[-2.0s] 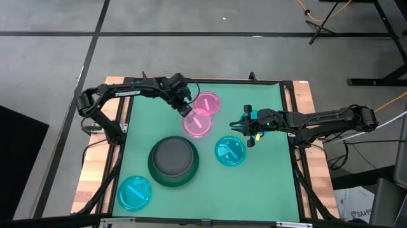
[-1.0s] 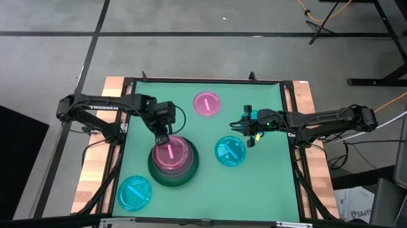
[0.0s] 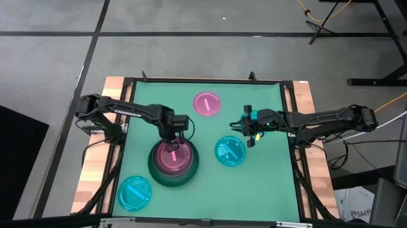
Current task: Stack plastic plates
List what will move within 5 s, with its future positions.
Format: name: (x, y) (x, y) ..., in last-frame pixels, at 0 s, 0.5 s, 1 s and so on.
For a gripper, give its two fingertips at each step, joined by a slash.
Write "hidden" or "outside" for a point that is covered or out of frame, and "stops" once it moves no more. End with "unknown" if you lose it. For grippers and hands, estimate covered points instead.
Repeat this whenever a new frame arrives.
robot's left gripper: (171, 140)/(171, 140) (170, 140)/(170, 140) (170, 139)/(171, 140) (170, 138)/(171, 141) (170, 134)/(171, 137) (170, 129)/(171, 132) stops
robot's right gripper: (232, 128)/(231, 125) (232, 128)/(231, 125) (232, 128)/(231, 125) (232, 128)/(231, 125) (232, 125)/(232, 121) (239, 111)/(241, 102) (256, 109)/(257, 101) (257, 109)/(257, 102) (255, 113)/(254, 106) (253, 114)/(252, 108) (252, 116)/(251, 110)

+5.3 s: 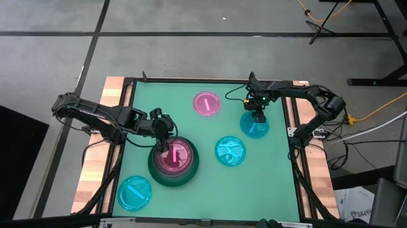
translucent teal plastic plate: (254, 125) (254, 126) (254, 127) (254, 127) (252, 127) (247, 124) (240, 122) (231, 123) (222, 125) (215, 127) (213, 127)
robot's left gripper: (173, 131)/(173, 134) (173, 131)/(173, 134) (173, 131)/(173, 133) (173, 131)/(173, 134) (173, 131)/(174, 134) (178, 130)/(179, 133) (181, 122)/(182, 125) (186, 116)/(187, 118) (199, 116)/(200, 118) (201, 117)/(205, 120) (201, 117)/(205, 120)
robot's right gripper: (252, 116)/(251, 111) (252, 115)/(251, 113) (251, 114)/(251, 114) (251, 114)/(251, 114) (250, 115)/(250, 115) (246, 112)/(246, 112) (241, 106)/(241, 106) (230, 105)/(230, 105) (220, 108)/(220, 108) (215, 111)/(215, 111) (214, 112)/(214, 112)

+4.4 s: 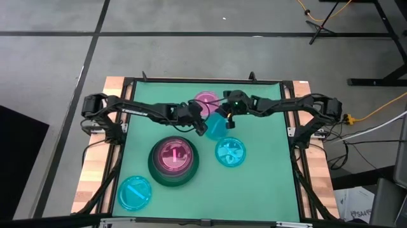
translucent teal plastic plate: (215, 127) (213, 127) (212, 127) (212, 128) (209, 132) (203, 139) (197, 146) (187, 148) (177, 150) (173, 153) (173, 156)
robot's left gripper: (202, 117)/(204, 120) (201, 117)/(205, 120) (202, 117)/(204, 120) (203, 118)/(203, 118) (203, 118)/(203, 118) (202, 122)/(202, 122) (187, 132)/(187, 132) (168, 135)/(168, 135) (170, 134)/(170, 134) (171, 138)/(171, 138) (171, 141)/(171, 141)
robot's right gripper: (216, 111)/(216, 111) (214, 112)/(214, 112) (214, 112)/(214, 112) (214, 112)/(214, 112) (213, 113)/(213, 110) (212, 107)/(212, 104) stops

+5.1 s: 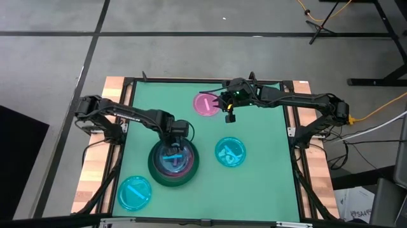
robot's right gripper: (214, 105)/(214, 102) (214, 105)/(214, 102) (214, 105)/(214, 102) (214, 105)/(214, 101) (218, 95)/(219, 92) (223, 85)/(224, 82) (225, 85)/(226, 83) (222, 96)/(223, 93) (221, 98)/(222, 96) stops

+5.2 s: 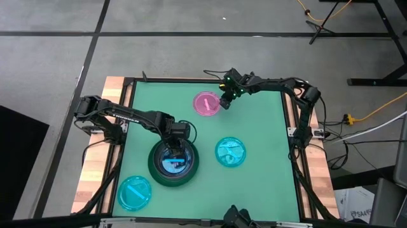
translucent pink plastic plate: (207, 104) (207, 105) (207, 107) (207, 108) (210, 111) (210, 114) (206, 117) (196, 117) (191, 120) stops
robot's left gripper: (175, 140)/(177, 145) (175, 140)/(177, 145) (175, 140)/(177, 145) (176, 140)/(177, 145) (175, 140)/(177, 145) (175, 140)/(177, 145) (175, 137)/(177, 142) (179, 123)/(182, 127) (179, 110)/(183, 113) (178, 107)/(182, 110) (178, 107)/(181, 110)
robot's right gripper: (220, 100)/(222, 97) (219, 102)/(220, 100) (218, 103)/(219, 101) (218, 103)/(219, 101) (219, 102)/(219, 102) (218, 103)/(218, 103) (210, 105)/(210, 105) (200, 104)/(200, 104) (192, 106)/(192, 106) stops

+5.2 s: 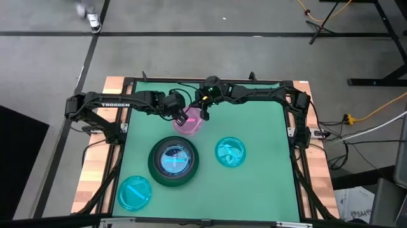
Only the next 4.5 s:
translucent pink plastic plate: (188, 120) (188, 120) (188, 120) (188, 120) (188, 120) (188, 120) (188, 120) (188, 121) (188, 121) (182, 136)
robot's left gripper: (177, 108)/(181, 111) (175, 110)/(179, 113) (175, 110)/(179, 113) (176, 111)/(180, 114) (176, 112)/(179, 115) (176, 112)/(180, 116) (177, 114)/(178, 114) (177, 114)/(178, 114) (177, 115)/(177, 115) (172, 119)/(172, 119)
robot's right gripper: (190, 106)/(190, 106) (190, 106)/(190, 106) (190, 106)/(190, 106) (190, 106)/(190, 106) (190, 106)/(190, 106) (191, 105)/(191, 105) (191, 106)/(191, 105) (191, 106)/(191, 104) (192, 103)/(192, 99) (202, 91)/(202, 86)

